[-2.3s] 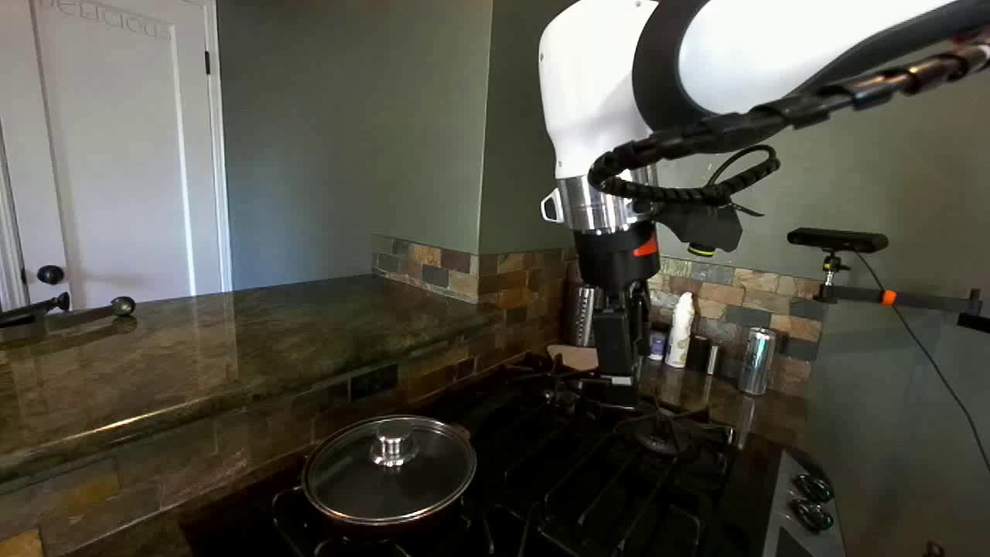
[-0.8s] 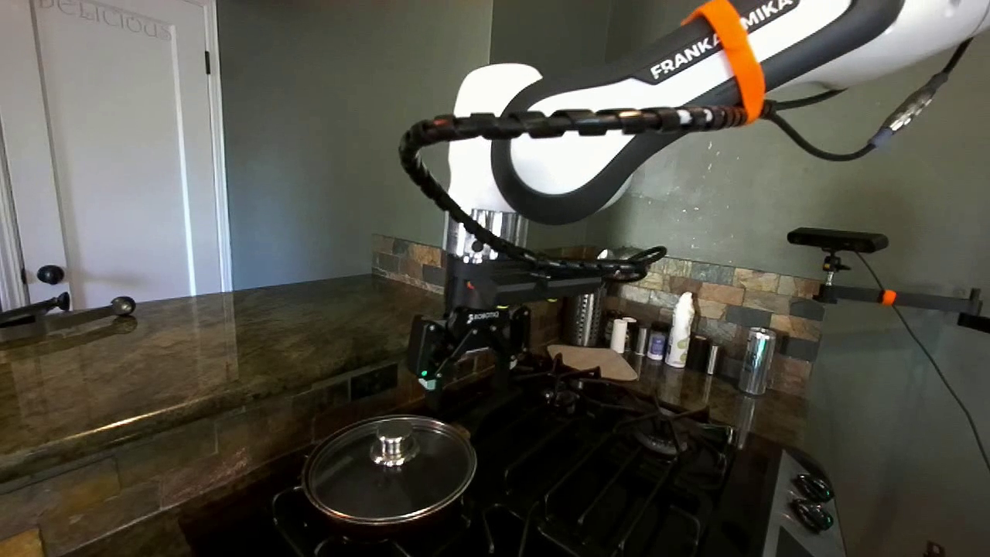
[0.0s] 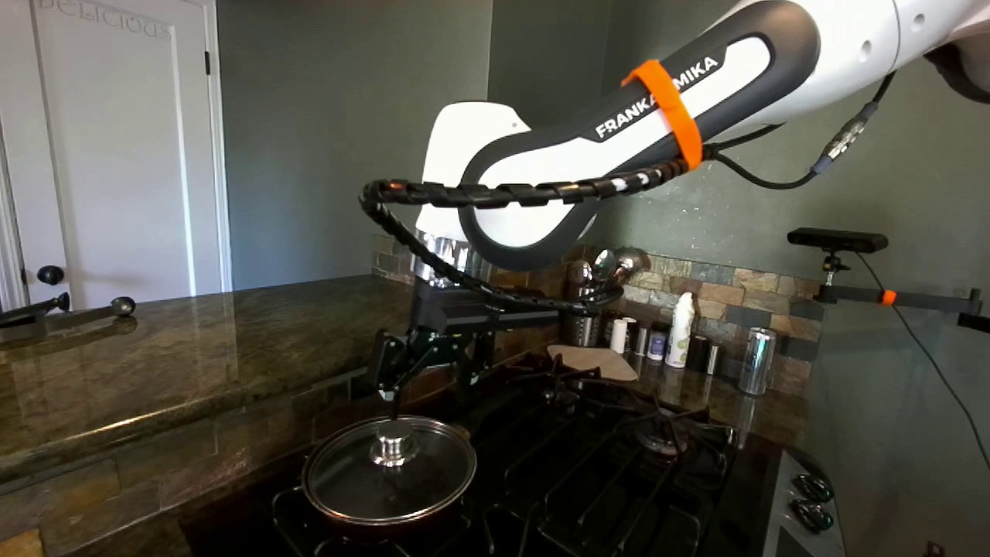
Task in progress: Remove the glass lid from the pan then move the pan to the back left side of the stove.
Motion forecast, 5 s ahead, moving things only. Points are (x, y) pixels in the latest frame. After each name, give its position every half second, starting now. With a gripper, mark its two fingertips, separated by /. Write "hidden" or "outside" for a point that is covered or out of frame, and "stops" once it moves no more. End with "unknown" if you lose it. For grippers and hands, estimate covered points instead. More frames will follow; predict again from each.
gripper: (458, 400)/(395, 415) (446, 415)/(384, 434) (433, 416)/(371, 438) (419, 420)/(358, 444) (411, 421)/(357, 445) (399, 426)/(373, 438) (410, 419)/(359, 442) (424, 418)/(364, 448) (420, 428)/(370, 455) (410, 438)/(379, 455) (408, 433)/(375, 449)

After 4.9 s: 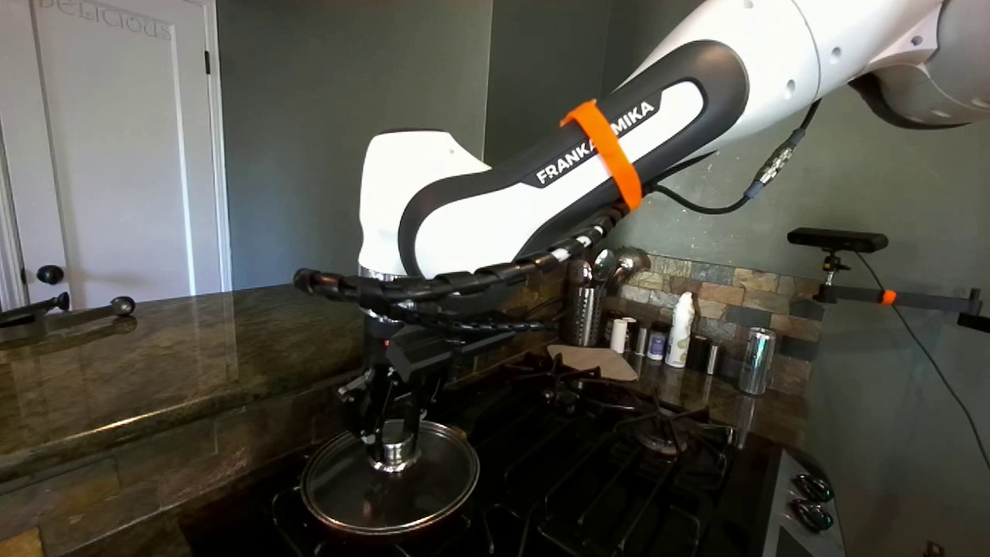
glass lid with metal knob: (390, 473) (389, 450) (407, 424) (466, 408) (520, 408) (567, 418) (595, 429) (599, 437) (594, 448) (593, 461) (589, 466)
gripper: (410, 437)/(378, 454) (406, 411)/(372, 424) (429, 390)/(393, 399) (487, 378)/(453, 382) (539, 381)/(504, 380) (585, 393)/(551, 390) (614, 406)/(580, 403) (618, 416)/(584, 410) (611, 429)/(578, 421) (614, 443)/(581, 436) (603, 448)/(571, 439)

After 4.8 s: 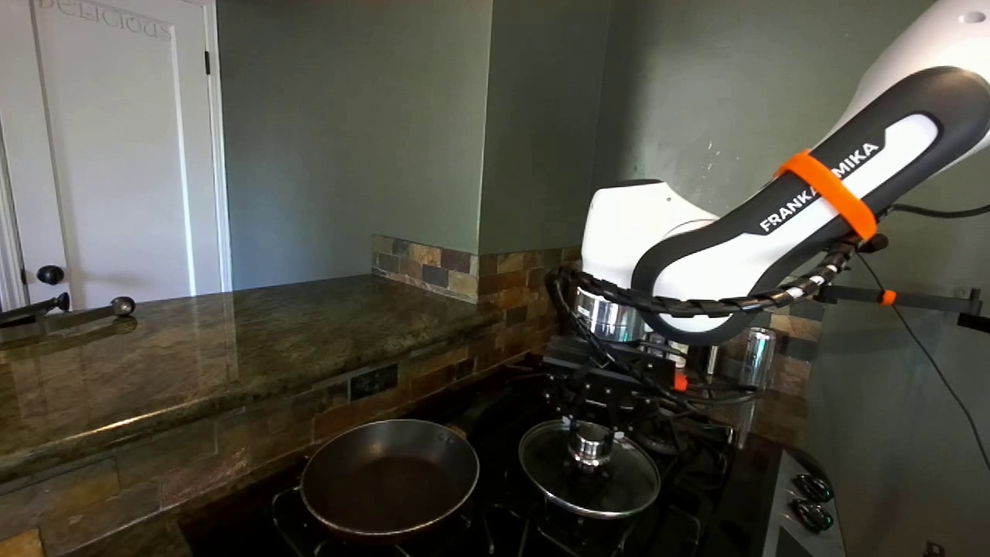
dark frying pan: (391, 478) (391, 478) (391, 478) (391, 478) (391, 478) (391, 478) (391, 478) (396, 477) (404, 470) (432, 447) (455, 430)
gripper: (607, 448)/(575, 439) (605, 439)/(555, 424) (586, 407)/(527, 389) (542, 389)/(484, 374) (517, 404)/(461, 393) (505, 416)/(449, 405) (497, 427)/(441, 415) (483, 434)/(455, 428) (487, 431)/(459, 424) (507, 414)/(482, 408) (520, 400)/(495, 395)

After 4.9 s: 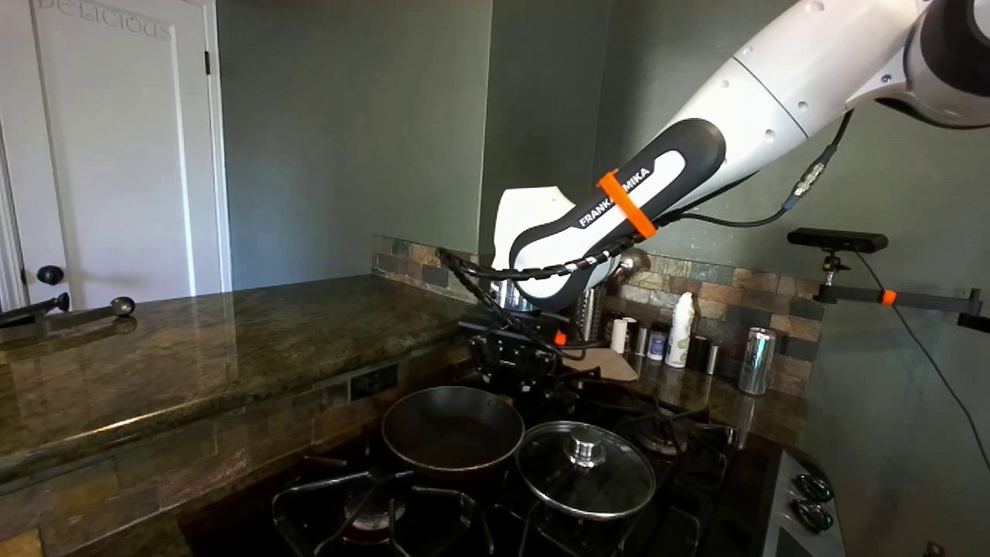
dark frying pan: (455, 430) (458, 429) (473, 415) (489, 401) (509, 388) (521, 382) (532, 380) (554, 372) (561, 368) (564, 366) (570, 364)
gripper: (519, 400)/(494, 395) (520, 400)/(496, 395) (534, 387)/(512, 382) (544, 382)/(522, 376) (564, 371)/(544, 365) (575, 369)/(554, 364) (582, 368)/(562, 363) (607, 360)/(587, 355) (613, 360)/(594, 355) stops

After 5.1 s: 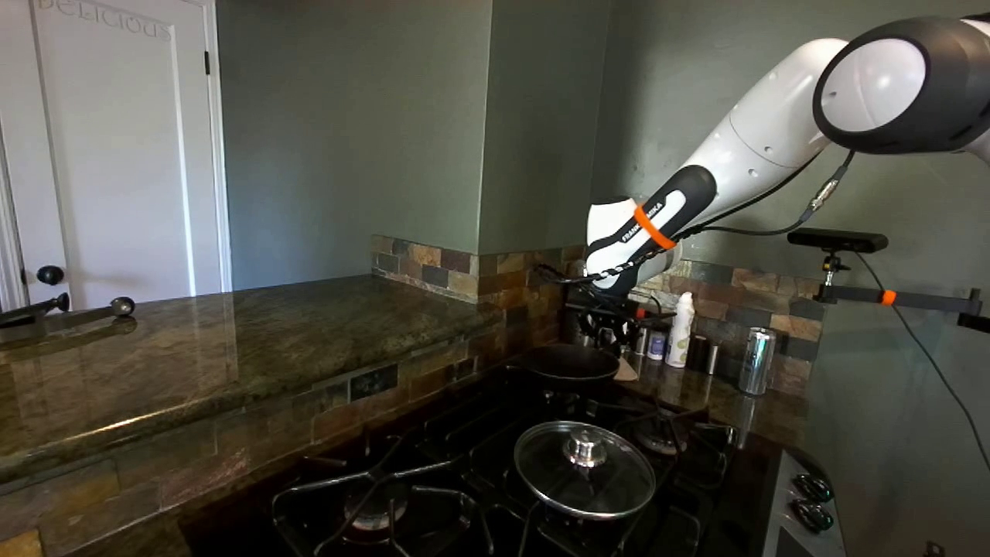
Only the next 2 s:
gripper: (619, 356)/(600, 352) (616, 356)/(597, 352) (628, 354)/(591, 347) (622, 340)/(582, 333) (622, 315)/(580, 317)

